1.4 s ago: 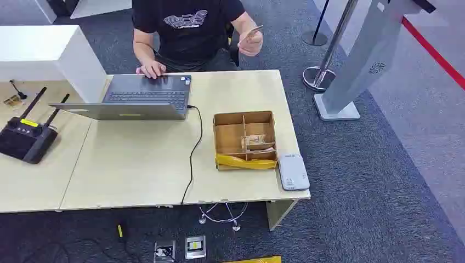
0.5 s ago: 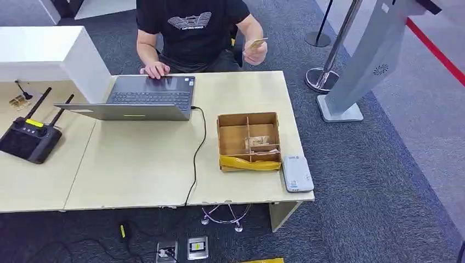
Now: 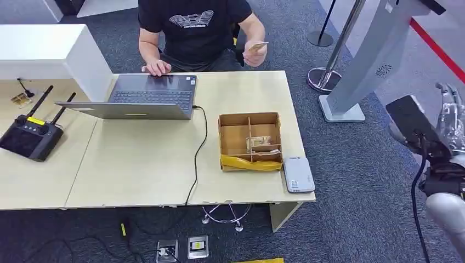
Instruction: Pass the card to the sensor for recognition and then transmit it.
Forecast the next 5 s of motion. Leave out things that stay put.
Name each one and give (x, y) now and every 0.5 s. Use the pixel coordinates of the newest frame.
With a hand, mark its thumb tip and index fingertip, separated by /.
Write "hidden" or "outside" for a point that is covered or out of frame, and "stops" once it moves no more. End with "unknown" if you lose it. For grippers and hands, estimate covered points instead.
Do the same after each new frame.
tan printed card: (257, 47) (269, 72) (280, 98) (289, 118) (291, 117) (292, 117) (298, 130) (301, 147) (299, 155) (297, 159) (297, 160)
human hand on the right: (251, 48)/(258, 50) (263, 70)/(271, 71) (275, 92)/(284, 93) (279, 109)/(289, 110) (254, 107)/(261, 109) (229, 104)/(234, 108) (219, 103)/(223, 108) stops
robot hand: (392, 129)/(439, 85) (356, 128)/(390, 86) (320, 128)/(341, 86) (292, 127)/(302, 88) (295, 124)/(303, 98) (299, 120)/(303, 108) (303, 132)/(308, 125) (306, 149)/(312, 142) (303, 156)/(307, 149) (301, 161)/(305, 154) (301, 162)/(305, 155)

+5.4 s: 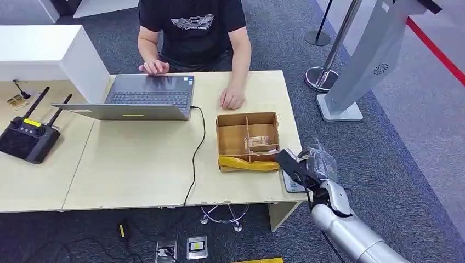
tan printed card: (298, 158) (307, 104) (271, 95) (250, 102) (234, 88) (232, 82) (234, 86) stops
human hand on the right: (222, 102)/(223, 108) (222, 102)/(223, 108) (245, 78)/(252, 88) (243, 87)/(236, 95) (234, 80)/(233, 86) (230, 78)/(233, 83) (225, 82)/(229, 90) (224, 85)/(228, 93) stops
robot hand: (301, 160)/(304, 153) (308, 106)/(313, 98) (276, 98)/(278, 88) (256, 104)/(256, 94) (252, 121)/(254, 88) (269, 137)/(272, 90) (271, 153)/(275, 102) (264, 165)/(267, 116) (262, 173)/(264, 130) (268, 168)/(270, 128) (275, 164)/(278, 126)

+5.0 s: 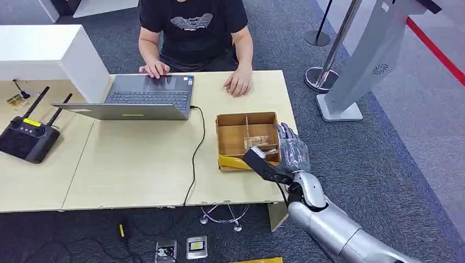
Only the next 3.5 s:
white card: (265, 153) (265, 153) (265, 153) (265, 153) (260, 140) (252, 120) (245, 115) (238, 111)
human hand on the right: (225, 86)/(231, 93) (225, 86)/(234, 95) (226, 87)/(234, 96) (227, 87)/(233, 96) (226, 87)/(233, 95) (227, 88)/(231, 96) (229, 90)/(227, 96) (232, 93)/(224, 96)
robot hand: (275, 164)/(278, 126) (273, 166)/(278, 129) (268, 162)/(273, 138) (266, 158)/(270, 145) (264, 143)/(265, 133) (256, 122)/(256, 111) (249, 118)/(249, 106) (242, 114)/(242, 101)

